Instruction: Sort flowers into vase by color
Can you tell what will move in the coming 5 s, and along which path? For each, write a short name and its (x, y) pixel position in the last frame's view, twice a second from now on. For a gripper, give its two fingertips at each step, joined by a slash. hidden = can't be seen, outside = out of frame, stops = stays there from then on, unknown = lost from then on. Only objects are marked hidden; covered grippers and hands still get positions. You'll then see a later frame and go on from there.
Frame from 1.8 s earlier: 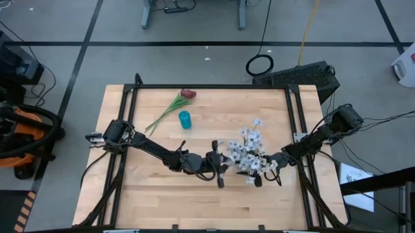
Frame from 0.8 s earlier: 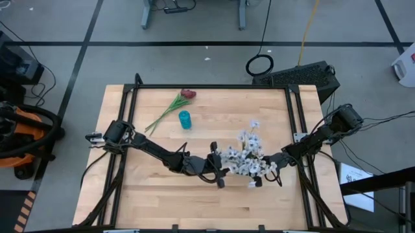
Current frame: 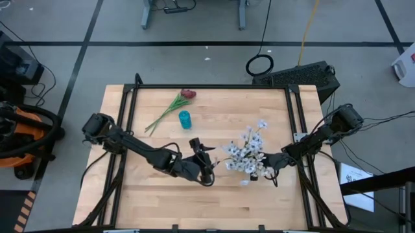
white flower bouquet: (248, 155) (248, 144) (246, 146) (245, 148) (250, 147) stops
robot's left gripper: (216, 149)/(220, 162) (214, 148)/(218, 161) (214, 148)/(218, 161) (214, 148)/(218, 161) (214, 148)/(218, 161) (214, 148)/(218, 161) (213, 148)/(217, 161) (202, 139)/(207, 152) (194, 117)/(200, 129) (160, 77)/(170, 86) (156, 89)/(164, 97)
robot's right gripper: (235, 162)/(236, 152) (235, 158)/(235, 147) (239, 164)/(239, 153) (239, 164)/(239, 152) (240, 167)/(240, 152) (245, 167)/(245, 149) (257, 162)/(258, 146) (261, 141)/(266, 128) (273, 114)/(277, 107) stops

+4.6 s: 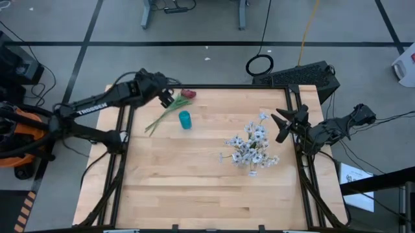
red tulip: (172, 111) (172, 111) (172, 111) (172, 111) (172, 111) (172, 111) (172, 111) (172, 111) (172, 109) (171, 105) (172, 91)
robot's left gripper: (160, 78)/(168, 88) (157, 91)/(164, 99) (159, 105)/(166, 112) (163, 109)/(170, 115) (160, 106)/(167, 112) (162, 105)/(168, 110) (162, 107)/(167, 111) (163, 106)/(168, 111) (166, 108)/(168, 110) (167, 108)/(167, 108) (167, 94)/(167, 94)

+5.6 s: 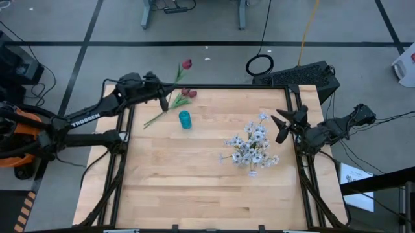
red tulip: (178, 78) (166, 86) (161, 88) (171, 99) (180, 109) (178, 115) (179, 118) (179, 121) (178, 118) (178, 118) (179, 114)
robot's left gripper: (177, 86)/(177, 86) (177, 86)/(177, 87) (177, 89)/(177, 90) (191, 102)/(191, 103) (199, 110)/(199, 111) (200, 115)/(200, 116) (202, 113)/(201, 119) (198, 111)/(196, 120) (202, 110)/(201, 120) stops
robot's right gripper: (271, 116)/(276, 111) (283, 100)/(288, 93) (251, 111)/(256, 101) (212, 119)/(217, 107) (204, 127)/(207, 113) (203, 124)/(204, 121) (207, 119)/(207, 119) (209, 117)/(209, 117) stops

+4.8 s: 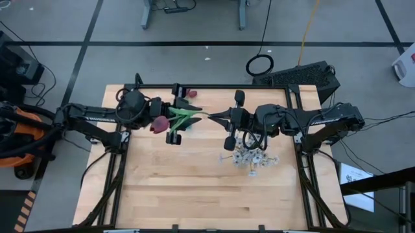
red tulip: (178, 118) (181, 108) (183, 97) (185, 90) (185, 90) (185, 89) (185, 89) (184, 90) (180, 92) (178, 94) (179, 97)
robot's left gripper: (202, 110)/(201, 119) (201, 113)/(201, 115) (198, 106)/(198, 106) (197, 90)/(197, 90) (193, 87)/(193, 87) (187, 90)/(187, 90) (185, 91)/(185, 91) (185, 90)/(185, 90) (182, 91)/(182, 91) (179, 96)/(179, 96) (180, 99)/(180, 100)
robot's right gripper: (209, 116)/(209, 116) (209, 116)/(209, 116) (212, 118)/(214, 110) (233, 122)/(236, 111) (242, 127)/(244, 118) stops

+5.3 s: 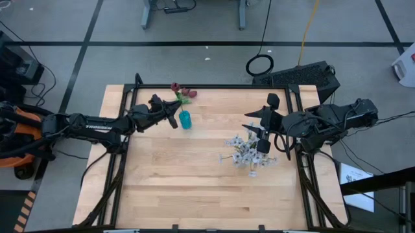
red tulip: (180, 100) (182, 103) (185, 106) (182, 103) (174, 96) stops
robot's left gripper: (182, 101)/(182, 102) (184, 105)/(185, 106) (185, 108)/(186, 110) (183, 107)/(187, 113) (178, 108)/(182, 114) (172, 115)/(177, 121) (163, 112)/(169, 116) (162, 112)/(167, 116) (164, 112)/(168, 116) (165, 109)/(168, 114) (163, 107)/(168, 114)

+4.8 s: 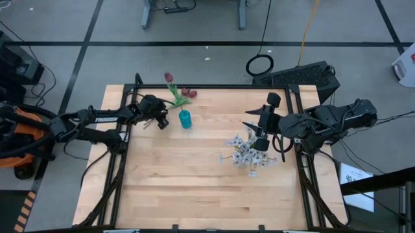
red tulip: (169, 107) (169, 107) (168, 107) (168, 106) (165, 99) (161, 86) (154, 69) (148, 61) (157, 78) (167, 91) (176, 105)
robot's left gripper: (164, 108)/(168, 113) (164, 106)/(168, 114) (165, 109)/(168, 114) (163, 109)/(164, 110) (164, 107)/(164, 108) (162, 98)/(162, 98) (153, 81)/(154, 81) (148, 74)/(149, 75) (160, 97)/(160, 97) (176, 115)/(176, 116) (185, 124)/(185, 124)
robot's right gripper: (243, 122)/(245, 113) (243, 122)/(246, 113) (244, 122)/(246, 113) (244, 122)/(246, 113) (245, 123)/(247, 115) (241, 127)/(243, 119) (234, 141)/(235, 132) (229, 144)/(230, 134) (208, 137)/(210, 127) (191, 136)/(194, 125) (186, 135)/(190, 122)

